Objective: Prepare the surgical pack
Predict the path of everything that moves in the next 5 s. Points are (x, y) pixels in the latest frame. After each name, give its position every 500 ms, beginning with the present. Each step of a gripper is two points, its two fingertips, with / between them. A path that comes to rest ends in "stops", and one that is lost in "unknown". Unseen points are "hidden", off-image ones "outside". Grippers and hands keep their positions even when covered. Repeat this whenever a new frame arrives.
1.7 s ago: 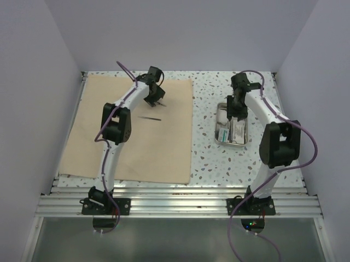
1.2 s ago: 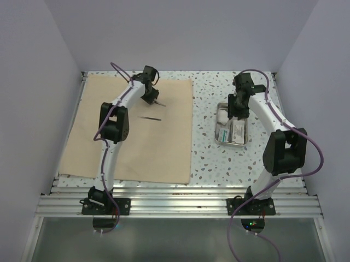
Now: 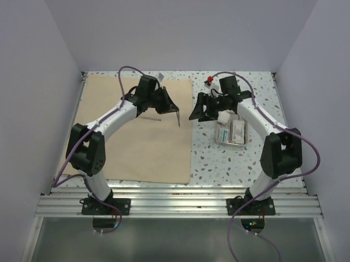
short steel tweezers: (178, 117) (181, 121) (195, 124) (232, 128) (236, 133) (236, 133) (236, 133) (236, 133) (236, 133) (236, 133) hidden
long steel tweezers: (150, 118) (150, 118) (150, 118) (150, 118) (150, 118) (150, 118) (149, 119) (148, 122) (151, 125) (157, 130) (167, 139)
robot's left gripper: (178, 109)/(178, 109) (182, 117)/(182, 117) (180, 115)/(185, 112) (150, 114)/(160, 106) (139, 118)/(144, 112) (138, 118)/(141, 114) (138, 118)/(140, 116) (139, 117)/(139, 117) (144, 115)/(144, 115) (155, 121)/(155, 121) (156, 125)/(160, 123)
robot's right gripper: (190, 118)/(198, 120) (182, 128)/(187, 129) (181, 125)/(181, 125) (234, 127)/(234, 127) (233, 131)/(243, 131) (230, 129)/(241, 130) (229, 129)/(240, 130) (225, 128)/(236, 127) (194, 121)/(205, 121) (161, 135)/(170, 135) (164, 143)/(164, 143)

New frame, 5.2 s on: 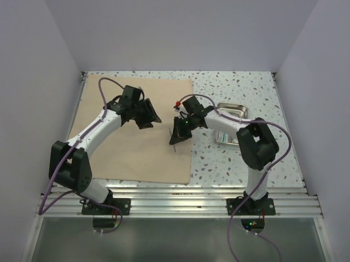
short steel tweezers: (236, 133) (236, 133) (236, 133) (236, 133) (233, 131) (230, 128) (215, 129) (189, 135) (162, 141) (149, 144) (150, 144)
long steel tweezers: (172, 140) (231, 128) (232, 129) (231, 131) (229, 129) (227, 126) (213, 127) (187, 133) (160, 139) (148, 141) (148, 141)
steel tray: (231, 124) (231, 124) (232, 124) (232, 124) (230, 123) (229, 120) (216, 122) (190, 127) (164, 133) (152, 136) (152, 136)
beige cloth: (132, 129) (132, 129) (132, 130) (133, 130) (139, 132) (146, 134) stops
robot's left gripper: (153, 125)/(160, 121) (154, 134)/(157, 133) (167, 144)/(168, 144) (170, 139)/(171, 139) (176, 141)/(177, 141) (186, 141)/(188, 141) (163, 121)/(167, 120) (131, 130)/(137, 127) (122, 139)/(128, 135) (121, 139)/(126, 136) (126, 137)/(126, 137)
robot's right gripper: (171, 143)/(171, 143) (228, 128)/(228, 128) (229, 135)/(240, 136) (237, 128)/(247, 129) (242, 130)/(248, 132) (243, 128)/(243, 128) (239, 120)/(239, 120) (188, 135)/(189, 136) (167, 143)/(168, 144) (162, 133)/(176, 137) (187, 103)/(187, 103)

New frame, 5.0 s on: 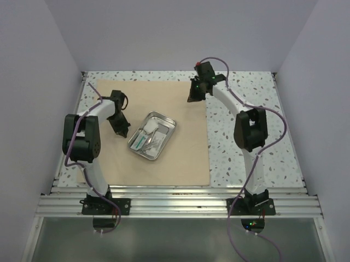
short steel tweezers: (149, 144) (154, 141) (166, 137) (171, 135) (171, 135) (171, 135) (171, 135) (169, 136) (167, 136) (164, 136) (164, 136)
long steel tweezers: (148, 141) (152, 138) (165, 134) (170, 134) (170, 134) (170, 134) (170, 134) (168, 134) (166, 134) (164, 134) (163, 134)
steel tray: (152, 136) (158, 133) (173, 129) (178, 128) (178, 128) (178, 128) (178, 128) (176, 129) (175, 130) stops
beige cloth: (148, 134) (153, 132) (170, 129) (176, 128) stops
robot's left gripper: (125, 136)/(125, 136) (131, 131)/(131, 131) (155, 118)/(157, 117) (116, 124)/(116, 124) (106, 143)/(106, 143) (103, 142)/(103, 142) (102, 123)/(102, 123) (99, 116)/(99, 116) (133, 128)/(133, 128) (115, 126)/(115, 125) (108, 114)/(110, 112)
robot's right gripper: (188, 101)/(188, 101) (194, 115)/(194, 115) (219, 124)/(219, 124) (220, 125)/(220, 125) (219, 125)/(219, 125) (219, 125)/(219, 125) (219, 125)/(219, 125) (219, 124)/(219, 124) (219, 127)/(219, 127) (212, 127)/(219, 130) (186, 119)/(197, 120)

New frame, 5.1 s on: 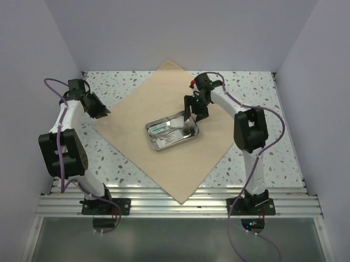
robot's left gripper: (107, 114)/(109, 112) (108, 114)/(110, 112) (108, 114)/(110, 112) (109, 114)/(111, 112) (109, 113)/(111, 111) (112, 118)/(114, 116) (113, 117)/(115, 115) (113, 118)/(115, 116) (113, 118)/(115, 116) (114, 119)/(115, 117) (114, 133)/(116, 131)
robot's right gripper: (186, 120)/(196, 121) (192, 123)/(194, 123) (194, 124)/(195, 124) (198, 122)/(199, 122) (198, 123)/(199, 123) (199, 125)/(199, 125) (199, 125)/(199, 125) (198, 126)/(199, 126) (195, 127)/(199, 127) (196, 125)/(211, 122) (187, 193)/(195, 182)

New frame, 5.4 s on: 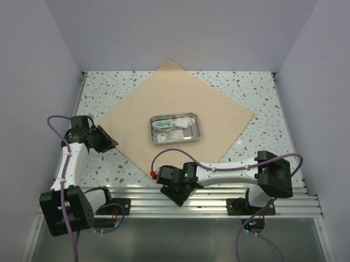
beige cloth: (174, 128) (174, 128) (174, 123) (173, 118) (172, 114) stops
robot's left gripper: (115, 146)/(117, 144) (115, 148)/(117, 146) (115, 148)/(117, 146) (113, 134)/(115, 132) (117, 125)/(118, 124) (137, 132)/(137, 132) (136, 142)/(136, 142) (136, 145)/(136, 145) (131, 142)/(132, 141) (134, 131)/(134, 131) (141, 142)/(141, 142)
robot's right gripper: (178, 204)/(182, 197) (180, 202)/(181, 200) (177, 177)/(177, 177) (170, 113)/(170, 113) (170, 96)/(170, 96) (171, 97)/(171, 97) (173, 99)/(173, 99) (173, 106)/(173, 106) (172, 110)/(172, 110) stops

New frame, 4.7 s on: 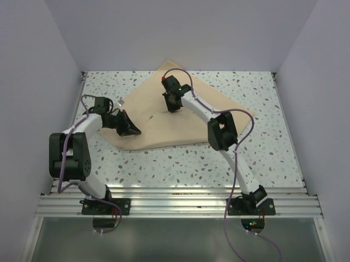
robot's left gripper: (141, 132)/(141, 132) (141, 143)/(141, 143) (138, 132)/(138, 132) (129, 146)/(129, 146) (122, 138)/(122, 138) (142, 141)/(142, 141) (141, 137)/(141, 137) (147, 143)/(147, 143) (106, 128)/(112, 124) (95, 131)/(101, 126) (95, 134)/(101, 129)

